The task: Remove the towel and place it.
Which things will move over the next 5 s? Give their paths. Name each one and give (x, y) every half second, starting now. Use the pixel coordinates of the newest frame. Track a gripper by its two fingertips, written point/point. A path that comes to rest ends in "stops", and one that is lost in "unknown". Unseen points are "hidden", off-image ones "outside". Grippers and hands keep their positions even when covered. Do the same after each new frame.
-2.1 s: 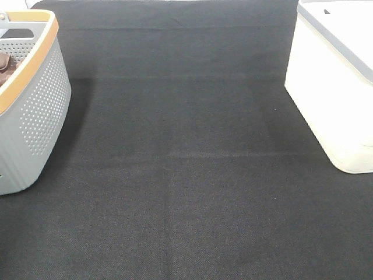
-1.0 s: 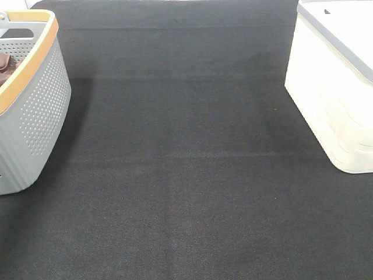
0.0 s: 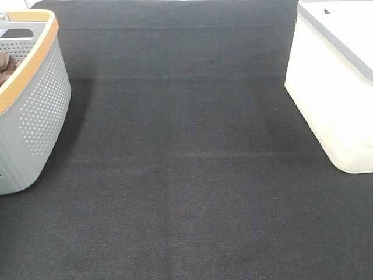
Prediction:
brown towel: hidden hidden hidden hidden hidden hidden (4, 71) (5, 73) (15, 38) (45, 49) (88, 55)
right gripper: outside outside outside outside outside outside outside outside outside (351, 38)/(350, 30) (308, 45)/(304, 35)

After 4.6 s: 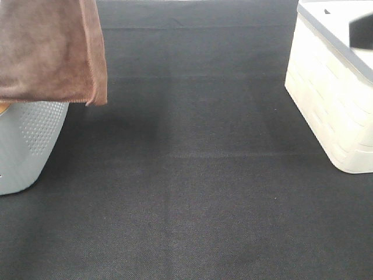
brown towel: (51, 52) (98, 56) (144, 60) (181, 64) (157, 60) (181, 58) (177, 61) (178, 62) (183, 62) (188, 62) (185, 64)
right gripper: (351, 38)/(350, 30) (297, 47)/(293, 36) (243, 55)/(235, 42) (192, 63)/(181, 48) (192, 69)/(180, 55) (196, 77)/(181, 65) (185, 84)/(176, 77) (179, 83)/(172, 78) (176, 76)/(170, 72) (173, 69)/(169, 66) (175, 63)/(171, 61)

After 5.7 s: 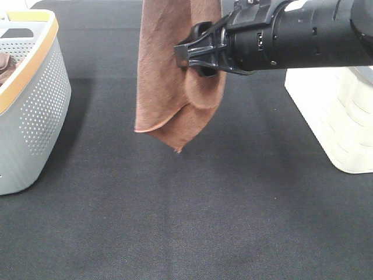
brown towel: (178, 68) (174, 67) (169, 67) (167, 68) (170, 73) (160, 65) (151, 61) (141, 59) (156, 66) (163, 68) (150, 66)
right gripper: (178, 56)/(176, 54) (176, 66)/(174, 64) (174, 76)/(173, 74) (159, 87)/(160, 78) (121, 103)/(124, 70) (134, 127)/(136, 94) (141, 134)/(137, 104) (154, 122)/(144, 87) (133, 110)/(129, 78) (132, 116)/(133, 84) (137, 115)/(140, 83)

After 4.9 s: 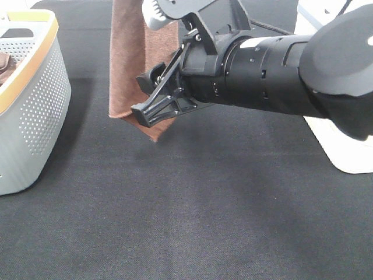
brown towel: (145, 65) (161, 68) (161, 66) (170, 67) (185, 60) (200, 53) (224, 36) (209, 22) (149, 42) (118, 47) (153, 51)
right gripper: (137, 116)/(140, 83) (138, 111)/(142, 80) (142, 99)/(148, 69) (149, 95)/(156, 67) (172, 90)/(177, 66) (195, 86)/(199, 64) (231, 45)/(233, 32) (218, 19)/(220, 10) (208, 26)/(214, 8) (198, 33)/(208, 13) (185, 42)/(186, 30)

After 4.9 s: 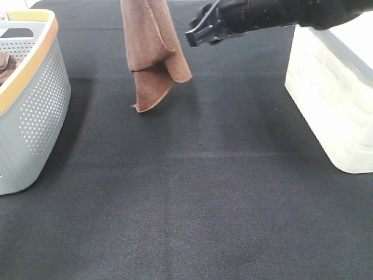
brown towel: (154, 50) (151, 52) (174, 55) (162, 51) (163, 51) (165, 51) (163, 48) (155, 47) (156, 47) (161, 49) (165, 50)
right gripper: (188, 39)/(192, 24) (175, 51)/(169, 45) (174, 51)/(167, 47) (175, 61)/(169, 57) (177, 56)/(171, 53) (171, 65)/(164, 61) (163, 84)/(156, 73) (170, 71)/(166, 61) (173, 61)/(173, 50) (175, 50)/(177, 43) (184, 44)/(186, 38)

